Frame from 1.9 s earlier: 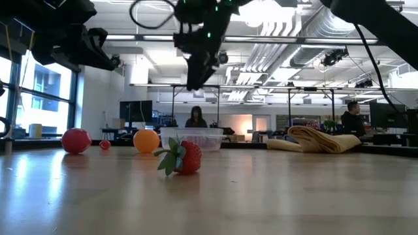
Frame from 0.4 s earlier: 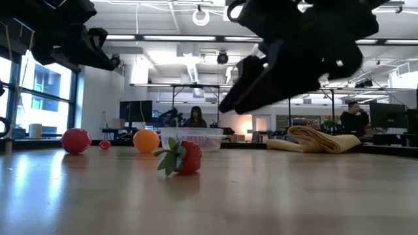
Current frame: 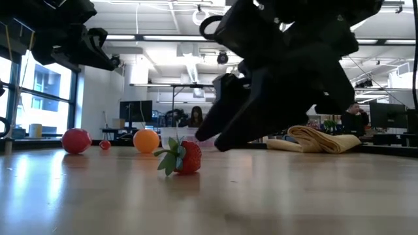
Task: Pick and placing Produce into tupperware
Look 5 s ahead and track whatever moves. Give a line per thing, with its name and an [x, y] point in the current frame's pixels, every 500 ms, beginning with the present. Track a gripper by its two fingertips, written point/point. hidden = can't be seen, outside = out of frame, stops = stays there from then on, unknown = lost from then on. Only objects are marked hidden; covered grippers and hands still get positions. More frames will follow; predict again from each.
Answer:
red strawberry with green leaves: [182, 157] [182, 157] [182, 157] [182, 157] [182, 157] [180, 156] [178, 156] [176, 99] [176, 49] [184, 82] [192, 114]
robot's right gripper: [219, 147]/[200, 140] [209, 159]/[191, 148] [195, 162]/[178, 151] [198, 178]/[182, 167] [194, 177]/[181, 168] [187, 172]/[178, 166] [185, 171]/[178, 166] [176, 158]/[171, 155] [176, 28]/[178, 32] [189, 26]/[193, 30] [185, 109]/[189, 111]

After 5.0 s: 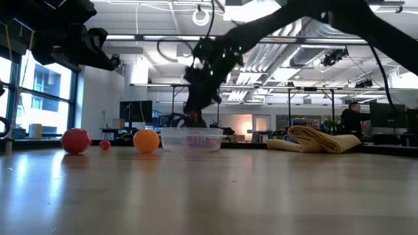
red strawberry with green leaves: [192, 114] [201, 137] [209, 144] stops
robot's left gripper: [114, 70]/[114, 70] [114, 70]/[114, 70] [114, 70]/[114, 70] [114, 70]/[114, 70] [114, 70]/[114, 70] [114, 70]/[114, 70] [114, 70]/[114, 70] [114, 70]/[114, 70] [114, 70]/[114, 70] [114, 70]/[114, 70] [128, 47]/[128, 47]
robot's right gripper: [185, 109]/[189, 111] [186, 137]/[189, 137] [188, 139]/[191, 139] [185, 138]/[188, 137] [187, 129]/[190, 129] [210, 83]/[213, 88] [251, 68]/[252, 71] [282, 84]/[283, 86] [282, 77]/[282, 78] stops

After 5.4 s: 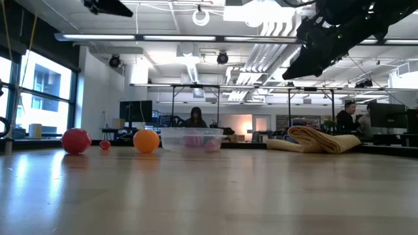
robot's left gripper: [134, 18]/[134, 18] [125, 55]/[125, 55] [104, 106]/[105, 106] [106, 119]/[106, 119] [102, 121]/[103, 121] [106, 122]/[106, 122] [105, 135]/[105, 135] [99, 135]/[107, 136] [100, 140]/[108, 142] [100, 146]/[108, 148] [101, 146]/[107, 148]

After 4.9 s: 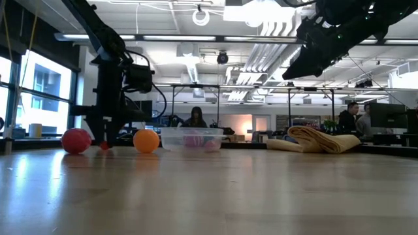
small red cherry: [104, 145] [104, 145] [109, 142] [134, 132] [159, 121] [180, 115] [179, 128] [179, 136] [180, 137] [182, 143] [184, 144]
robot's left gripper: [100, 146]/[108, 148] [99, 146]/[107, 148] [107, 143]/[112, 145] [127, 126]/[132, 125] [167, 104]/[172, 103] [178, 118]/[183, 117] [177, 133]/[183, 133] [179, 137]/[184, 137] [176, 137]/[184, 137] [181, 125]/[191, 124] [147, 104]/[149, 105]

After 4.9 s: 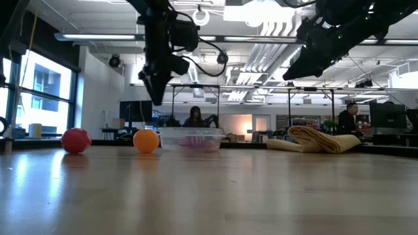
round orange fruit: [146, 141] [146, 141] [146, 141] [146, 141] [146, 141] [146, 141] [146, 141] [146, 141] [146, 141] [146, 141] [150, 126]
robot's left gripper: [156, 105]/[158, 105] [155, 103]/[160, 103] [173, 100]/[185, 98] [161, 109]/[184, 108] [138, 116]/[168, 119] [136, 125]/[164, 128] [135, 135]/[162, 138] [135, 139]/[159, 142] [136, 140]/[157, 142] [136, 140]/[157, 142] [140, 125]/[160, 127]

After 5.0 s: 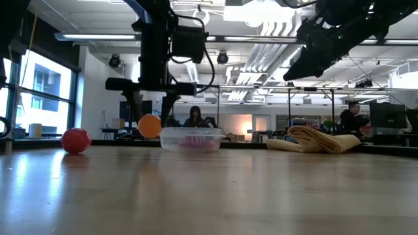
round orange fruit: [150, 126] [176, 95] [180, 111] [184, 127] [182, 129] [178, 139] [177, 139] [175, 139] stops
robot's left gripper: [140, 125]/[160, 127] [167, 95]/[185, 95] [173, 110]/[190, 109] [174, 126]/[191, 126] [173, 129]/[192, 128] [172, 129]/[195, 128] [163, 105]/[184, 101] [132, 89]/[161, 96] [106, 79]/[135, 88] [79, 75]/[109, 82] [73, 107]/[109, 111]

